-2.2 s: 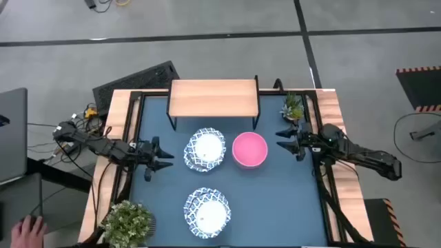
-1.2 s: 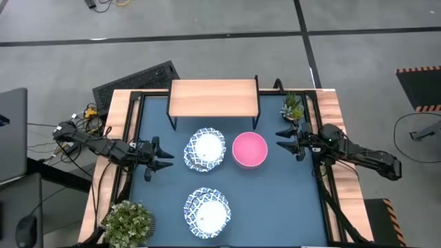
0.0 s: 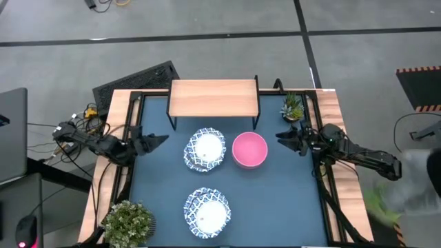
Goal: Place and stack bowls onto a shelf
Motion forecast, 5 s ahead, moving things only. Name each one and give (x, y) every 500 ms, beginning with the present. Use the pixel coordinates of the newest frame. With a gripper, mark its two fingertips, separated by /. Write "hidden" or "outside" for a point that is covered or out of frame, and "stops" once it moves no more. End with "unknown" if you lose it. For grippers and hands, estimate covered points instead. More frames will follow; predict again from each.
blue-and-white patterned bowl: (207, 147) (207, 147) (207, 147) (207, 147) (207, 147) (207, 146) (205, 141) (201, 123) (192, 80) (190, 94) (190, 94)
robot's left gripper: (168, 135)/(166, 136) (153, 117)/(149, 118) (145, 108)/(143, 109) (145, 108)/(143, 110) (146, 108)/(144, 109) (146, 108)/(144, 109) (146, 108)/(145, 109) (146, 107)/(145, 108) stops
robot's right gripper: (278, 140)/(275, 135) (280, 127)/(279, 125) (262, 135)/(268, 130) (229, 127)/(235, 120) (220, 137)/(227, 129) (219, 143)/(226, 136) (223, 137)/(224, 136) (212, 113)/(212, 112) (211, 79)/(211, 79) (206, 91)/(207, 91) (204, 85)/(207, 84)

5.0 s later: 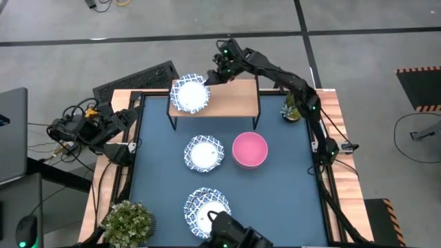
blue-and-white patterned bowl: (204, 154) (204, 154) (204, 154) (204, 154) (204, 154) (204, 154) (206, 151) (201, 141) (198, 122) (195, 103) (192, 84)
robot's left gripper: (144, 104)/(144, 105) (145, 106)/(145, 107) (146, 107)/(146, 108) (148, 109)/(149, 111) (150, 111)/(151, 113) stops
robot's right gripper: (204, 84)/(208, 84) (212, 72)/(215, 71) (222, 141)/(220, 133) (217, 168)/(213, 161) (214, 170)/(210, 164) (212, 171)/(210, 167) (212, 164)/(212, 164) (213, 147)/(212, 147) (202, 106)/(201, 105) (199, 98)/(199, 97) (201, 98)/(200, 96)

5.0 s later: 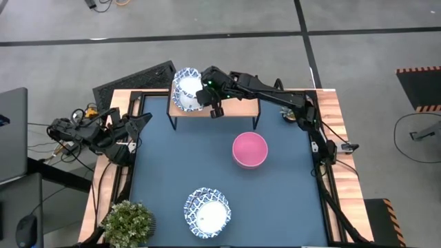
blue-and-white patterned bowl: (209, 214) (209, 214) (209, 214) (209, 214) (209, 214) (209, 214) (209, 214) (209, 214) (205, 185) (200, 148) (196, 117)
robot's left gripper: (151, 113)/(152, 115) (150, 113)/(151, 114) (150, 113)/(151, 114) (150, 112)/(152, 114) (153, 117)/(155, 120) (158, 128)/(157, 132) (159, 133)/(159, 138) stops
robot's right gripper: (201, 98)/(200, 96) (201, 100)/(200, 97) (202, 101)/(201, 98) (202, 99)/(199, 87) (221, 137)/(219, 122) (241, 206)/(233, 192) (230, 236)/(222, 224) (225, 232)/(219, 221) (222, 228)/(222, 227) (213, 197)/(213, 196) (200, 125)/(200, 124)

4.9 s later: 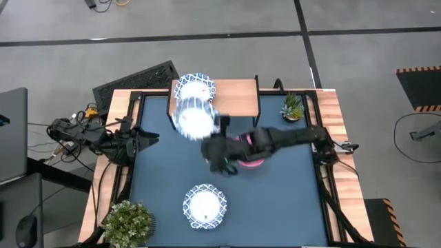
blue-and-white patterned bowl: (196, 119) (195, 106) (195, 93) (195, 86) stops
robot's right gripper: (204, 137)/(204, 136) (200, 91)/(200, 90) (199, 99)/(199, 98) (198, 103)/(198, 98) (198, 110)/(197, 97) (215, 154)/(214, 139) (226, 212)/(222, 197) (225, 225)/(218, 213) (216, 229)/(210, 217) (212, 229)/(208, 217) (214, 232)/(209, 220)

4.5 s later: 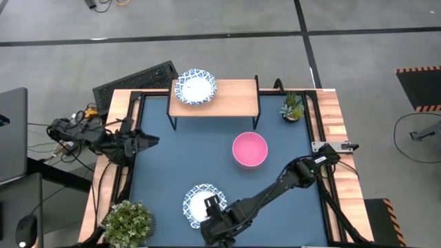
blue-and-white patterned bowl: (205, 206) (204, 207) (204, 207) (204, 208) (199, 141) (194, 73) (194, 77) (195, 80) (196, 84) stops
robot's left gripper: (159, 139)/(158, 142) (159, 137)/(158, 140) (159, 139)/(157, 142) (159, 134)/(158, 137) (157, 126)/(156, 130) (150, 115)/(147, 119) (143, 106)/(141, 111) (143, 105)/(142, 110) (138, 98)/(139, 101) (136, 96)/(138, 99) (136, 95)/(138, 99)
robot's right gripper: (212, 229)/(208, 217) (214, 232)/(209, 220) (214, 226)/(212, 218) (219, 218)/(219, 217) (203, 141)/(204, 140) (200, 90)/(201, 89) (210, 84)/(210, 83) (206, 93)/(206, 90) (203, 98)/(202, 88) (217, 97)/(219, 85) (241, 125)/(246, 115)

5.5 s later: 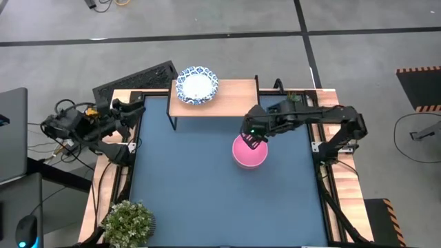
pink bowl: (249, 149) (249, 149) (249, 149) (249, 149) (249, 149) (250, 150) (251, 143) (248, 123) (246, 103) (239, 87) (232, 88)
robot's left gripper: (145, 102)/(146, 108) (153, 108)/(155, 114) (157, 114)/(159, 120) (157, 113)/(159, 119) (157, 113)/(159, 119) (157, 113)/(159, 119) (157, 113)/(159, 118) (156, 111)/(158, 116) (155, 111)/(158, 114) stops
robot's right gripper: (254, 132)/(262, 125) (268, 132)/(277, 125) (265, 139)/(273, 133) (261, 137)/(269, 132) (258, 142)/(266, 136) (258, 146)/(263, 142) (262, 139)/(263, 138) (257, 134)/(258, 133) (258, 97)/(259, 97) (250, 78)/(251, 77) (242, 83)/(243, 83)

